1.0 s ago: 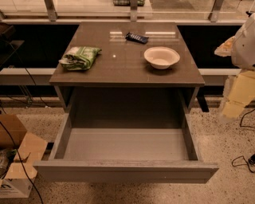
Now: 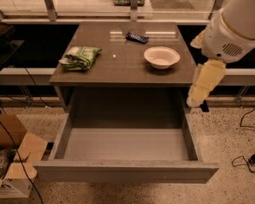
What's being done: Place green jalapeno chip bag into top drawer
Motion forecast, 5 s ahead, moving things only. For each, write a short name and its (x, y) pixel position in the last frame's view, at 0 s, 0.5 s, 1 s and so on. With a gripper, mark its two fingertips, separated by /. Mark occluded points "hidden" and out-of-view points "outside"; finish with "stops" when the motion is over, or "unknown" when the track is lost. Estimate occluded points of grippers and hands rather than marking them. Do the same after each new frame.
robot gripper with yellow fingers: (192, 104)/(192, 44) (180, 95)/(180, 38) (176, 95)/(177, 38) (144, 89)/(150, 34) (116, 79)/(124, 32) (102, 76)/(111, 32) (88, 74)/(98, 32) (78, 72)/(89, 33) (75, 73)/(87, 37) (78, 68)/(82, 52) (80, 61)/(81, 57)

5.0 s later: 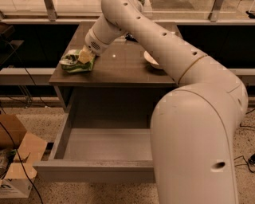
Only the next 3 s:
green jalapeno chip bag: (77, 61) (82, 59) (95, 74) (112, 97) (120, 120) (118, 134) (116, 139)
robot gripper with yellow fingers: (80, 61)/(81, 57) (86, 57)/(86, 54) (100, 70)/(100, 66) (119, 91)/(118, 86) (126, 114)/(124, 110) (123, 130)/(122, 126) (119, 135)/(119, 131)

